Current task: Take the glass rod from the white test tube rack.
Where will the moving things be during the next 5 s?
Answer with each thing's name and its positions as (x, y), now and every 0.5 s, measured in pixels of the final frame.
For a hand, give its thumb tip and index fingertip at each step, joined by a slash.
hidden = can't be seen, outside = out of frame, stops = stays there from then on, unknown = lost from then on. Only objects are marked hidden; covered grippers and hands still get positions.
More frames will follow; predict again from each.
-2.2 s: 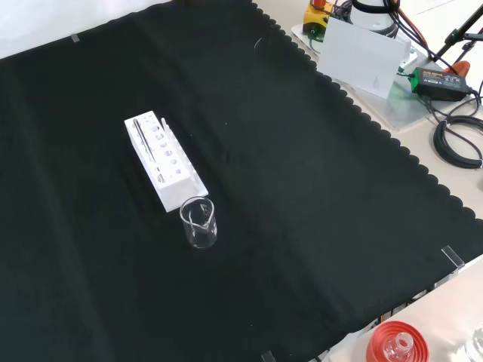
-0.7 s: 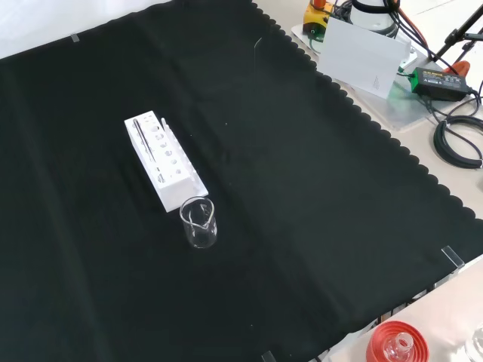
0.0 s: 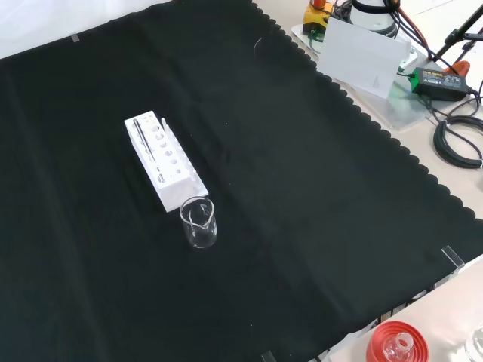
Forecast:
white robot hand: outside outside (185, 6)/(115, 0) (173, 21)/(103, 11) (166, 38)/(98, 31) (161, 55)/(94, 53) (157, 70)/(93, 71) (155, 88)/(93, 93) (155, 103)/(96, 111) (157, 114)/(100, 123) (159, 123)/(104, 134)

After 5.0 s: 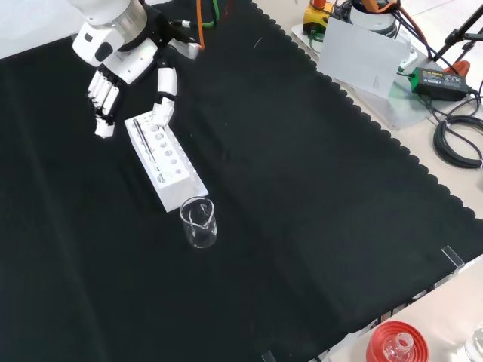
glass rod: (149, 151) (149, 151) (149, 151) (149, 151) (148, 150) (146, 151) (145, 151) (146, 150) (147, 145) (151, 135) (157, 124)
white robot hand: (159, 123)/(104, 134) (161, 129)/(110, 142) (156, 134)/(114, 143) (150, 134)/(121, 144) (143, 132)/(125, 141) (141, 132)/(130, 135) (141, 132)/(132, 135) (143, 129)/(134, 132) (147, 120)/(138, 122) (154, 106)/(144, 109) (162, 91)/(152, 95)

